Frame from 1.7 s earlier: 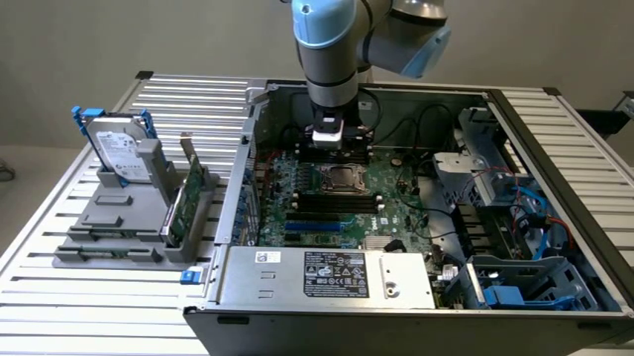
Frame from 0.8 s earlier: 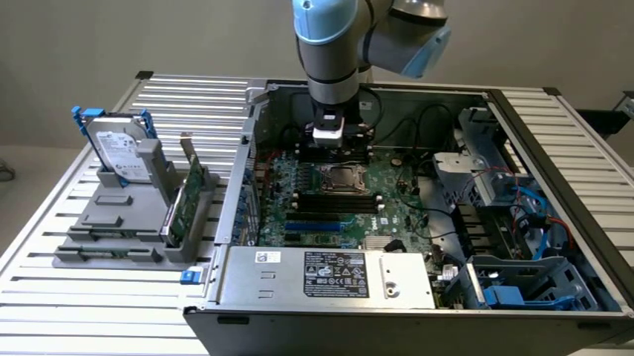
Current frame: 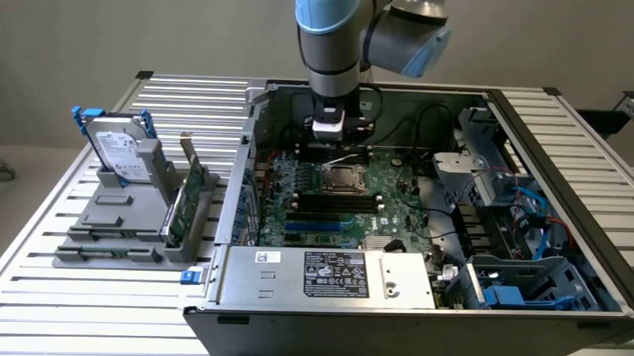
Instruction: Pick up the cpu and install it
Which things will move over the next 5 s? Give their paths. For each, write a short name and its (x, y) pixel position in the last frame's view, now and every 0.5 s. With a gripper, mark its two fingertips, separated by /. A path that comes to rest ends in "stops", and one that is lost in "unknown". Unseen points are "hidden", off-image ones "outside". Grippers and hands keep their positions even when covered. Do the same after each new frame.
gripper: (341, 155)/(342, 155) (339, 152)/(340, 152) (335, 150)/(335, 150) (329, 148)/(329, 148) (327, 149)/(327, 149) (326, 151)/(326, 151) (325, 154)/(325, 154) (324, 157)/(324, 157) (324, 158)/(324, 158) (326, 158)/(327, 158) (329, 158)/(329, 158)

